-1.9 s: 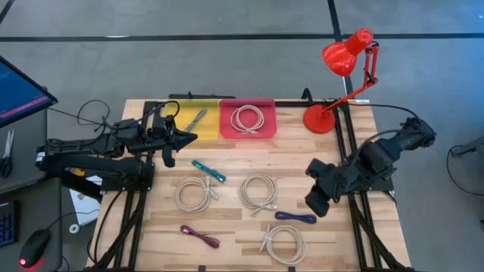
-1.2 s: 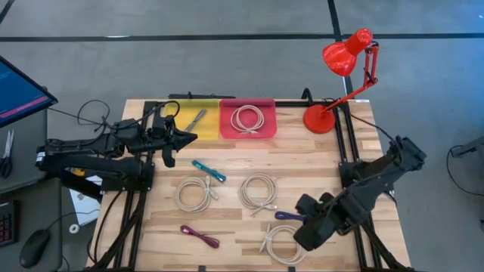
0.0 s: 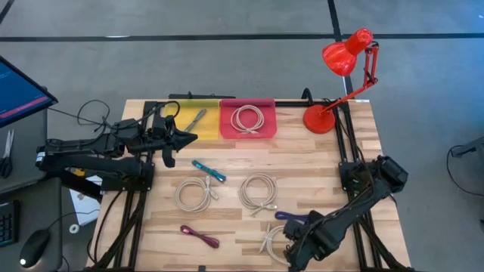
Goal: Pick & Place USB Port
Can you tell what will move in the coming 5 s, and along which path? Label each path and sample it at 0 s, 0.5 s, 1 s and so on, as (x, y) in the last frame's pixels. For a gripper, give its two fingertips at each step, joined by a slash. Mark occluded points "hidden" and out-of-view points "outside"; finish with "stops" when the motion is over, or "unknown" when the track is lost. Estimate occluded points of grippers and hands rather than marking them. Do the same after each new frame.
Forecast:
coiled beige cable: (284, 244) (284, 244) (287, 243) (289, 244) (291, 245) (292, 243) (289, 224) (277, 197) (262, 161) (251, 129) (241, 124)
robot's right gripper: (300, 246)/(304, 237) (298, 246)/(303, 237) (299, 245)/(303, 238) (300, 241)/(302, 237) (302, 237)/(302, 237) (298, 230)/(298, 230) (293, 211)/(293, 211) (281, 185)/(281, 185) (271, 147)/(271, 147) (264, 117)/(264, 117) (246, 119)/(246, 119)

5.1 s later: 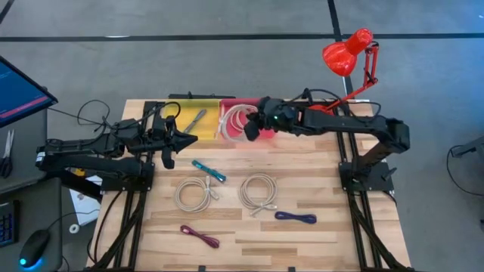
coiled beige cable: (239, 123) (240, 112) (241, 113) (243, 115) stops
robot's right gripper: (245, 117)/(245, 117) (248, 106)/(248, 106) (254, 98)/(254, 98) (251, 110)/(251, 110) (259, 109)/(259, 109) (258, 110)/(258, 110) (255, 111)/(257, 110) (249, 115)/(252, 113) (245, 116)/(247, 113) (260, 138)/(261, 134) (283, 169)/(283, 165)

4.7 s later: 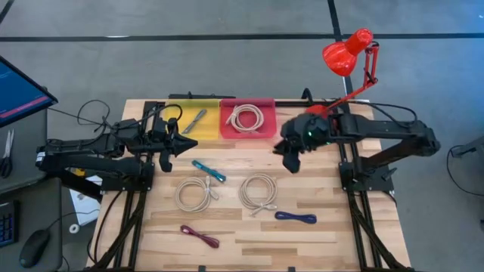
dark blue bundled cable: (296, 218) (296, 218) (296, 218) (296, 218) (296, 218) (296, 218) (296, 218) (296, 218) (296, 217) (296, 217) (287, 205)
robot's right gripper: (271, 152)/(272, 148) (291, 180)/(292, 176) (305, 197)/(306, 193) (311, 214)/(312, 205) (310, 219)/(311, 209) (306, 220)/(307, 211) (306, 228)/(307, 220) (302, 225)/(302, 217) (305, 226)/(306, 218) (306, 224)/(306, 223) (296, 213)/(296, 213)

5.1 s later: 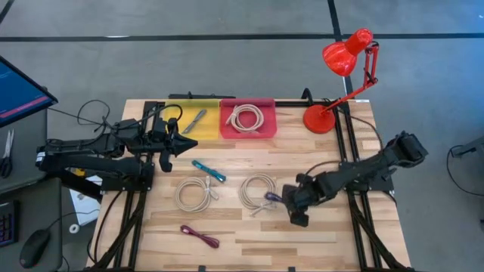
dark blue bundled cable: (285, 202) (269, 170) (248, 153) (226, 148) (213, 147) (211, 145) (212, 145) (200, 133) (183, 121) (176, 119) (174, 117)
robot's left gripper: (198, 143)/(198, 143) (198, 138)/(198, 138) (206, 135)/(206, 140) (207, 136)/(206, 144) (207, 136)/(206, 144) (207, 138)/(207, 140) (207, 137)/(207, 138) (194, 123)/(194, 123) (177, 115)/(177, 116) (172, 112)/(172, 113) (171, 112)/(172, 112)
robot's right gripper: (293, 207)/(293, 207) (276, 180)/(276, 180) (253, 159)/(253, 159) (233, 157)/(233, 157) (216, 153)/(216, 153) (216, 152)/(216, 152) (216, 158)/(217, 154) (237, 155)/(239, 147) (262, 133)/(264, 128) (287, 125)/(287, 125) (304, 129)/(304, 129)

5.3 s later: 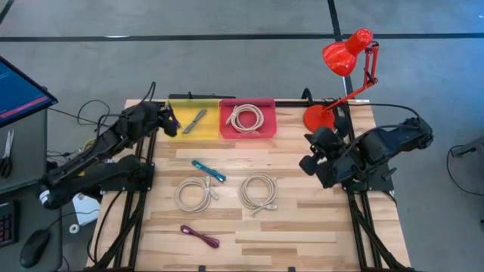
dark blue bundled cable: (172, 116) (174, 114) (176, 118) (184, 121) stops
robot's left gripper: (171, 110)/(172, 110) (175, 105)/(176, 105) (178, 111)/(179, 111) (177, 110)/(180, 111) (183, 112)/(187, 114) (194, 118)/(194, 118) (190, 119)/(190, 119) (193, 132)/(193, 132) (196, 143)/(196, 143) (198, 146)/(198, 146) (200, 147)/(200, 147)
robot's right gripper: (305, 137)/(305, 137) (304, 144)/(304, 144) (304, 144)/(304, 144) (304, 144)/(304, 144) (304, 144)/(304, 144) (305, 142)/(305, 142) (309, 139)/(309, 139) (311, 141)/(311, 141) (310, 148)/(310, 148) (307, 158)/(307, 158) (294, 164)/(295, 163)

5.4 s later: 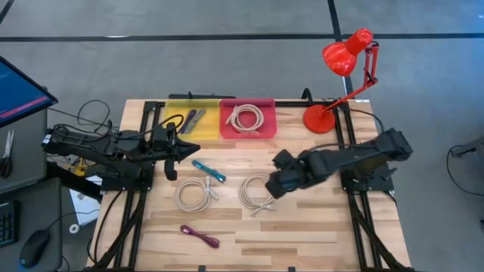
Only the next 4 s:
coiled beige cable: (258, 193) (258, 193) (257, 194) (257, 195) (265, 202) (259, 178) (251, 146) (246, 117) (244, 112)
robot's right gripper: (278, 176)/(284, 171) (265, 190)/(272, 182) (263, 190)/(269, 181) (265, 194)/(270, 187) (269, 192)/(269, 192) (268, 185)/(268, 185) (259, 140)/(259, 139) (258, 102)/(258, 102) (252, 101)/(252, 101)

